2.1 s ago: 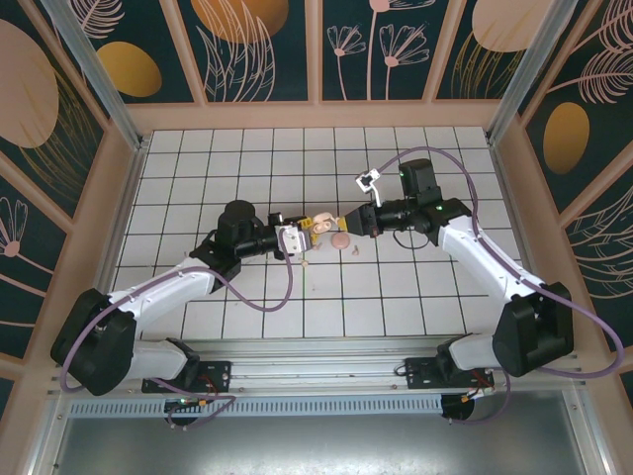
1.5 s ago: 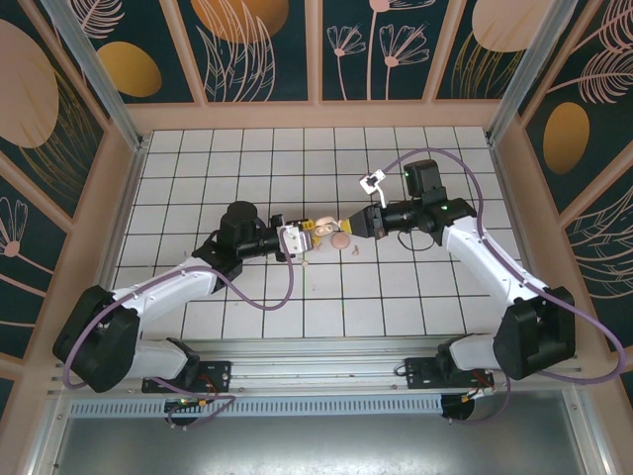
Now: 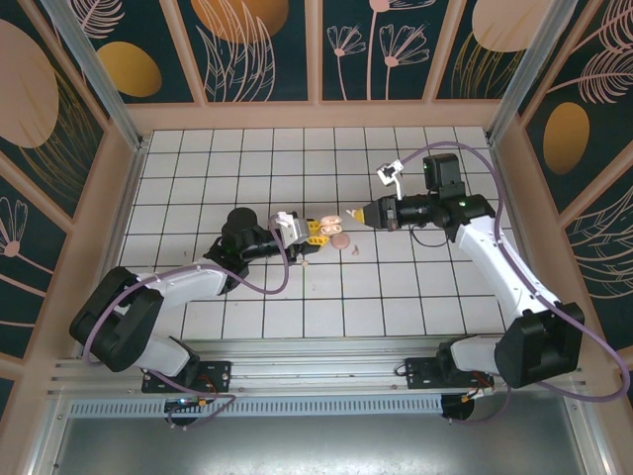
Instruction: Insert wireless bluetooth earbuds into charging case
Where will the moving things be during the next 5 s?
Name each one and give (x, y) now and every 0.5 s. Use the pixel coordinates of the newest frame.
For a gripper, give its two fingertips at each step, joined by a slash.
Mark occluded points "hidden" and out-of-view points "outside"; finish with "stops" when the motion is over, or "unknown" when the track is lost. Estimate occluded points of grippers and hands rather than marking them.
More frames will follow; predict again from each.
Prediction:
pale pink wireless earbud: (351, 213) (347, 224) (339, 228) (338, 228) (336, 230) (333, 229) (333, 226) (333, 223) (343, 239) (369, 272) (387, 274)
robot's right gripper: (355, 216)/(357, 215) (351, 229)/(352, 228) (344, 232)/(345, 232) (343, 232)/(345, 231) (341, 233)/(342, 233) (337, 230)/(339, 231) (335, 222)/(337, 222) (336, 221)/(339, 222) (341, 216)/(345, 216) (342, 215)/(348, 213) (370, 236)/(381, 238)

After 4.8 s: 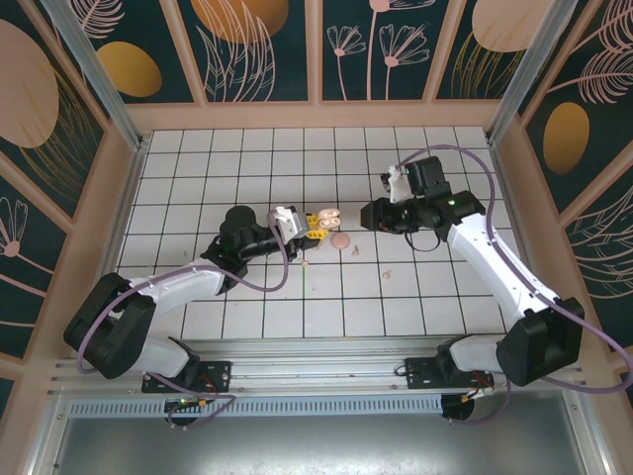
pale pink wireless earbud: (387, 274) (387, 274) (387, 274) (387, 274) (387, 276) (386, 277) (386, 278) (385, 275) hidden hidden (334, 209)
robot's right gripper: (359, 221)/(368, 221) (371, 258)/(383, 260) (369, 266)/(381, 267) (372, 268)/(385, 270) (374, 277)/(387, 278) (375, 277)/(386, 276) (377, 277)/(386, 277) (379, 275)/(385, 275) (363, 220)/(369, 220) (339, 196)/(344, 193) (333, 198)/(339, 195)

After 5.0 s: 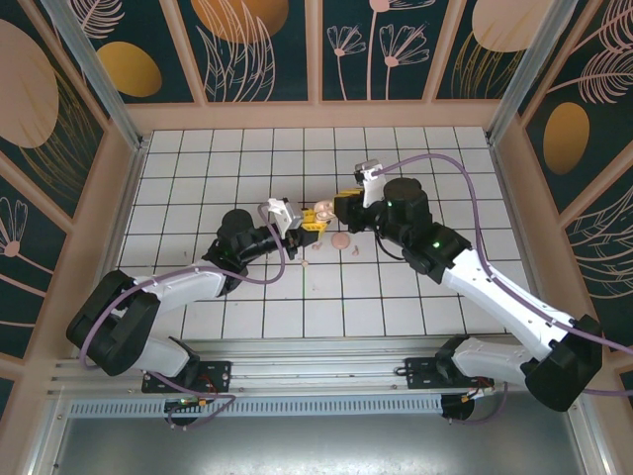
pale pink earbud charging case: (324, 211) (323, 210) (323, 209) (323, 207) (323, 206) (324, 205) (324, 204) (322, 203) (312, 206) (281, 220) (249, 226)
pale pink wireless earbud: (334, 209) (330, 210) (329, 211) (328, 211) (327, 210) (328, 210) (328, 209) (327, 207) (318, 209) (287, 220) (255, 224)
robot's left gripper: (323, 217)/(326, 222) (323, 215)/(326, 220) (323, 215)/(326, 220) (323, 213)/(326, 218) (324, 211)/(326, 216) (324, 211)/(327, 216) (324, 211)/(326, 215) (323, 208)/(325, 213) (314, 220)/(317, 225) (293, 234)/(296, 236) (249, 233)/(254, 233)
robot's right gripper: (333, 198)/(339, 195) (331, 201)/(337, 198) (328, 204)/(333, 201) (330, 202)/(336, 199) (331, 201)/(336, 198) (334, 199)/(339, 196) (331, 205)/(337, 200) (323, 211)/(335, 201) (338, 196)/(349, 189) (345, 220)/(356, 218) (321, 250)/(332, 250)

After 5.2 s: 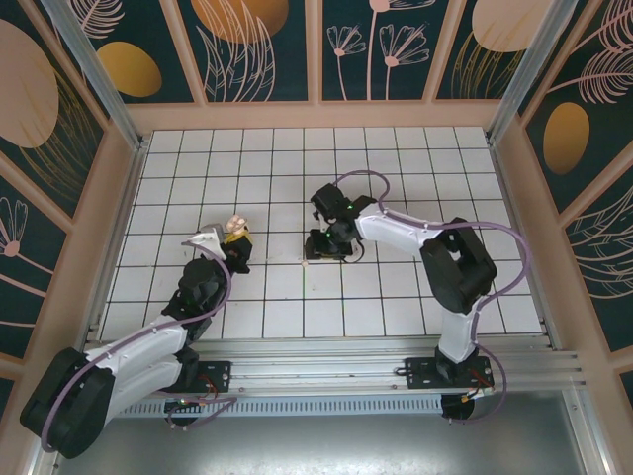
pale pink earbud charging case: (236, 225) (237, 226) (236, 226) (238, 226) (243, 223) (248, 220) (250, 219) (254, 220) (257, 221) stops
pale pink wireless earbud: (242, 222) (242, 224) (242, 223) (244, 223) (249, 221) (254, 218) (256, 217) (260, 218) (263, 219) stops
pale pink wireless earbud: (305, 262) hidden hidden hidden hidden hidden (351, 291) stops
robot's left gripper: (240, 232)/(244, 231) (240, 234)/(244, 233) (239, 233)/(243, 232) (240, 233)/(245, 233) (247, 230)/(252, 230) (251, 226)/(255, 227) (252, 226)/(257, 226) (255, 228)/(260, 229) (259, 229)/(263, 229) stops
robot's right gripper: (310, 258)/(322, 257) (301, 264)/(312, 264) (300, 265)/(310, 264) (306, 266)/(312, 264) (330, 274)/(335, 270) (344, 288)/(347, 281) (361, 285)/(363, 277) (348, 266)/(358, 265) (350, 289)/(360, 291) (346, 293)/(355, 295) (346, 293)/(355, 295)

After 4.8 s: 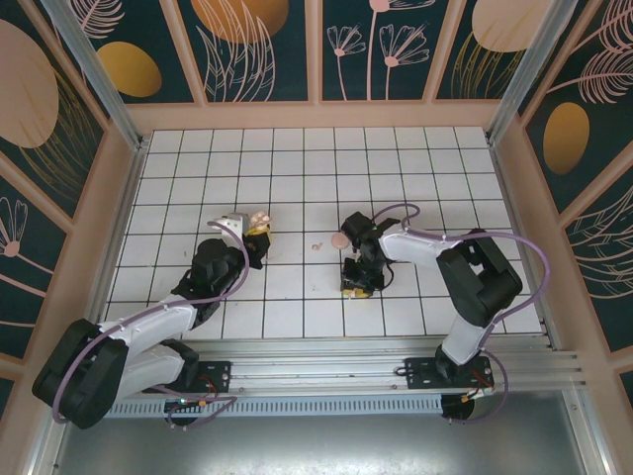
pale pink earbud charging case: (260, 221) (260, 221) (279, 222) (300, 223) (321, 225) (322, 223) stops
robot's left gripper: (261, 228)/(266, 229) (262, 228)/(266, 229) (279, 236)/(283, 238) (312, 235)/(315, 239) (318, 231)/(321, 236) (319, 230)/(322, 234) (319, 228)/(322, 233) stops
robot's right gripper: (346, 293)/(354, 295) (348, 293)/(354, 294) (346, 268)/(352, 269) (336, 235)/(341, 234) (322, 232)/(327, 230) (317, 226)/(323, 224) (317, 225)/(323, 223) (317, 227)/(323, 226) (314, 228)/(323, 225) (311, 226)/(326, 219) (324, 205)/(339, 198)

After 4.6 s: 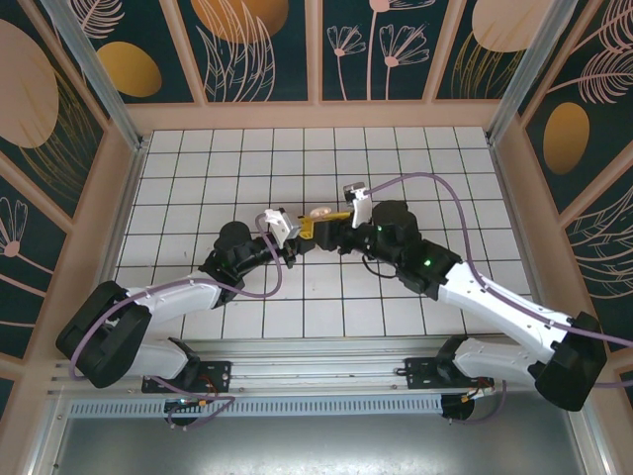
pale pink earbud charging case: (320, 216) (323, 219) (326, 222) (326, 224) (313, 222) (300, 220) (292, 226) (289, 235) (288, 244) stops
robot's left gripper: (319, 224)/(322, 228) (320, 224)/(323, 229) (325, 225)/(327, 231) (324, 227)/(327, 232) (319, 220)/(322, 224) (305, 224)/(309, 225) (291, 228)/(294, 227) (290, 239)/(293, 238) (289, 249)/(292, 247) (282, 254)/(291, 250) (274, 250)/(288, 244)
robot's right gripper: (311, 225)/(326, 218) (327, 203)/(341, 196) (318, 204)/(328, 198) (318, 217)/(325, 211) (339, 211)/(347, 206) (349, 199)/(358, 199) (350, 204)/(360, 205) (348, 207)/(358, 208) (344, 210)/(354, 212) (344, 212)/(355, 214) (337, 218)/(350, 220)

